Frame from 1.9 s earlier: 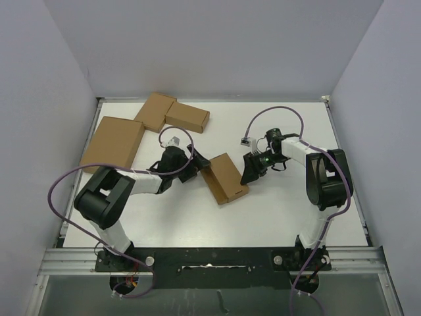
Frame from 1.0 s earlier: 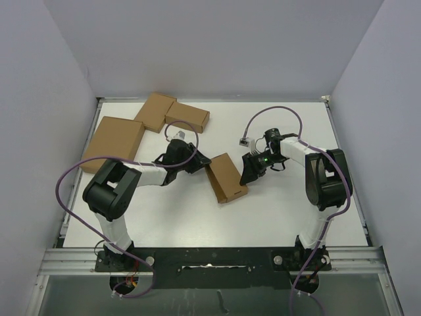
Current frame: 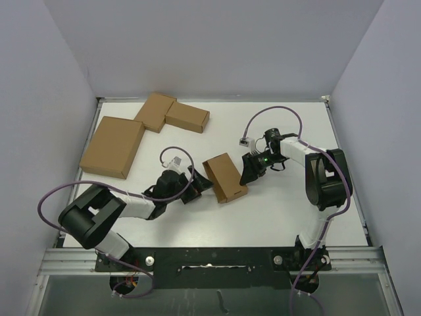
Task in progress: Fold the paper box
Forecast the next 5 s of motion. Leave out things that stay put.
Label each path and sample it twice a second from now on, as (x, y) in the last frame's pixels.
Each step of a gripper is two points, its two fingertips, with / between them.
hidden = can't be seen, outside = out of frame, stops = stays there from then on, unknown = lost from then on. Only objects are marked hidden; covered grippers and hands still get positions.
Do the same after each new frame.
robot's left gripper: (200, 193)/(214, 183) (212, 203)/(224, 194) (218, 201)/(227, 194) (220, 202)/(228, 195) (225, 198)/(227, 196) (217, 199)/(229, 192) (191, 170)/(205, 162) (201, 164)/(211, 158) (206, 162)/(208, 161) (207, 161)/(210, 160) (199, 163)/(201, 162)

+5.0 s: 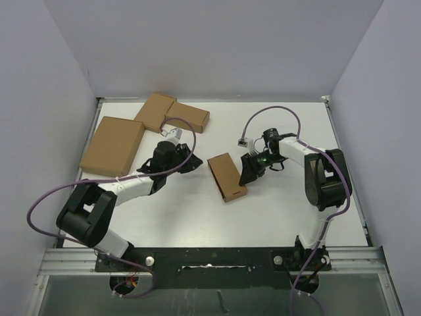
robot's left gripper: (199, 162)/(202, 161) (212, 186)/(213, 186) (219, 185)/(220, 186) (214, 199)/(215, 199) (227, 195)/(228, 195) (218, 197)/(219, 197) (224, 198)/(225, 198) (229, 197)/(230, 197) (220, 198)/(224, 198) (207, 198)/(210, 198) (216, 207)/(217, 207)
robot's right gripper: (240, 184)/(243, 182) (240, 184)/(243, 182) (240, 185)/(244, 182) (240, 185)/(243, 182) (241, 183)/(244, 180) (240, 183)/(243, 180) (240, 183)/(243, 180) (240, 181)/(243, 178) (241, 181)/(246, 177) (252, 172)/(256, 167) (258, 182)/(259, 181)

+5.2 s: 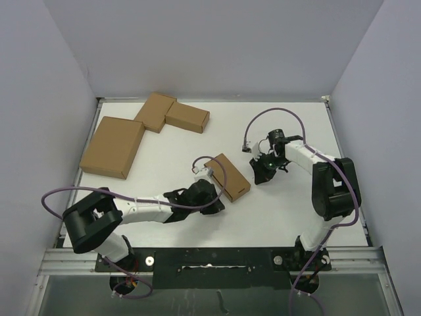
small brown cardboard box: (228, 177) (227, 177) (226, 176) (225, 174) (225, 174) (225, 174) (225, 174) (225, 174) (226, 173) (228, 171) (230, 167)
robot's left gripper: (222, 206)/(224, 206) (225, 203)/(227, 203) (230, 198)/(231, 198) (209, 200)/(217, 198) (193, 186)/(209, 186) (191, 184)/(205, 184) (192, 186)/(206, 186) (194, 188)/(208, 184) (199, 189)/(211, 181) (208, 179)/(220, 171) (214, 173)/(226, 165)
robot's right gripper: (256, 183)/(257, 182) (255, 184)/(255, 183) (248, 183)/(248, 182) (255, 178)/(257, 176) (249, 171)/(257, 156) (242, 169)/(248, 162) (239, 176)/(244, 174) (239, 177)/(242, 176) (241, 177)/(242, 177) (244, 175)/(245, 176) (246, 174)/(247, 175)

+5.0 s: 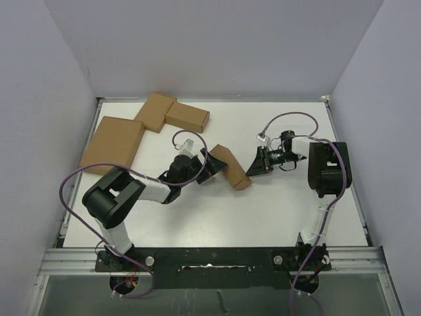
small brown cardboard box: (230, 167) (237, 165) (237, 165) (236, 165) (238, 165) (241, 165) (243, 167) (241, 167) (236, 167) stops
robot's left gripper: (214, 172)/(227, 164) (218, 170)/(232, 162) (218, 168)/(231, 165) (213, 165)/(226, 164) (210, 172)/(223, 173) (209, 173)/(221, 174) (206, 172)/(217, 174) (215, 154)/(219, 154) (227, 152)/(230, 153) (208, 148)/(216, 148) (189, 157)/(205, 158)
robot's right gripper: (246, 175)/(247, 175) (247, 178)/(248, 178) (250, 171)/(252, 171) (244, 163)/(247, 163) (244, 162)/(245, 163) (253, 165)/(254, 166) (261, 172)/(264, 171) (260, 171)/(261, 171) (244, 180)/(244, 179) (249, 168)/(250, 166) (257, 160)/(264, 157)

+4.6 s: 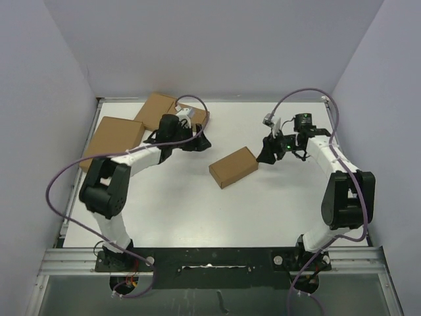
robot's left gripper: (198, 144)/(210, 145) (192, 172)/(208, 171) (204, 176)/(219, 172) (209, 172)/(222, 169) (208, 167)/(221, 165) (199, 165)/(213, 164) (176, 155)/(196, 158) (164, 156)/(182, 156) (158, 141)/(175, 143) (156, 141)/(172, 145) (155, 143)/(172, 147)
robot's right gripper: (257, 160)/(261, 154) (254, 161)/(261, 160) (252, 160)/(256, 159) (252, 166)/(255, 165) (252, 173)/(254, 172) (259, 170)/(263, 168) (279, 158)/(286, 153) (282, 151)/(298, 135) (286, 139)/(306, 125) (287, 133)/(307, 120) (288, 129)/(308, 118)

